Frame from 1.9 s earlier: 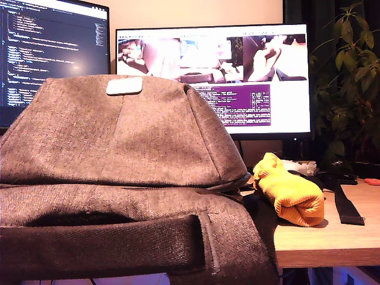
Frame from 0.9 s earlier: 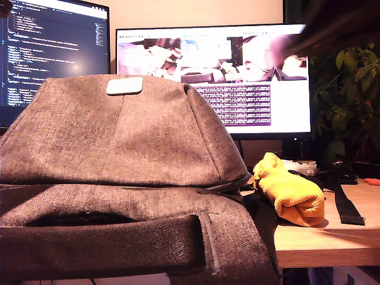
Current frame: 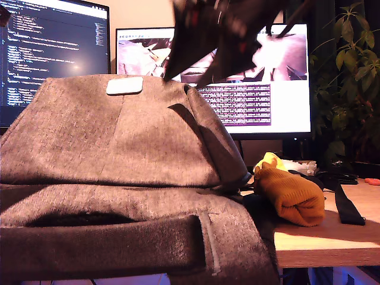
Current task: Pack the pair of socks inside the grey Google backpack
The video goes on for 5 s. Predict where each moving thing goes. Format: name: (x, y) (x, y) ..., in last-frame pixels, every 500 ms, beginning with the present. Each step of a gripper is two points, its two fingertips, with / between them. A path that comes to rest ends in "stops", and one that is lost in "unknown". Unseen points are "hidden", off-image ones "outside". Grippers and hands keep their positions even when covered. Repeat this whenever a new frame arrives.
grey backpack: (126, 178) (123, 168) (120, 158) (119, 148) (120, 148) (122, 148) (124, 147) (126, 147) (126, 145) (125, 143) (124, 140)
left gripper: outside outside outside outside (110, 39)/(110, 28) (122, 46)/(119, 33) (134, 53)/(127, 38) (141, 58)/(133, 44) (140, 58)/(133, 45) (139, 54)/(133, 41) (139, 49)/(133, 37)
right gripper: (165, 81)/(196, 88) (170, 68)/(197, 77) (173, 53)/(195, 62) (170, 32)/(184, 29) (171, 31)/(186, 29) (173, 30)/(190, 28) (176, 28)/(194, 28) (179, 24)/(201, 26) outside outside outside

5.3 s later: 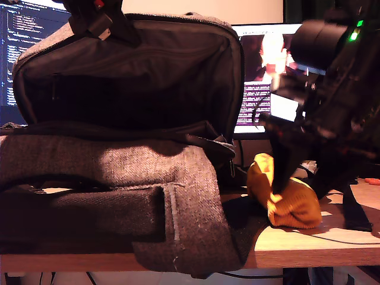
grey backpack: (123, 138) (122, 125) (123, 114) (124, 109) (125, 109) (125, 109) (118, 107) (122, 116) (128, 135) (132, 151) (132, 157)
rolled yellow socks: (284, 194) (285, 175) (272, 97) (209, 66) (182, 76) (155, 87) (146, 88) (147, 96) (149, 116) (162, 129) (166, 137)
left gripper: (139, 46)/(133, 34) (138, 29)/(132, 17) outside outside outside outside outside outside (140, 43)/(134, 31) (146, 94)/(143, 81) (138, 97)/(141, 89)
right gripper: (275, 194)/(315, 200) (288, 177)/(305, 173) (279, 94)/(292, 90) (213, 78)/(228, 74) (187, 81)/(206, 80) (160, 85)/(184, 87) (148, 55)/(187, 62) (184, 46)/(214, 53) (264, 40)/(288, 28) (289, 45)/(297, 49) (289, 45)/(297, 49)

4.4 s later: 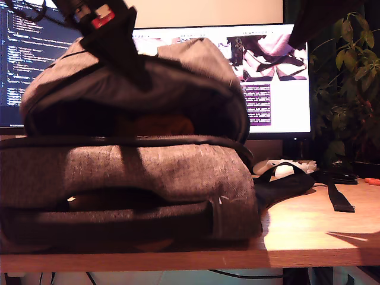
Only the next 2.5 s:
grey backpack: (132, 150) (132, 156) (132, 161) (132, 166) stops
rolled yellow socks: (161, 128) (166, 137) hidden hidden hidden hidden
left gripper: (147, 91)/(142, 77) (141, 105)/(144, 96) (129, 66)/(132, 60) (117, 28)/(121, 23) (50, 27)/(55, 23) outside

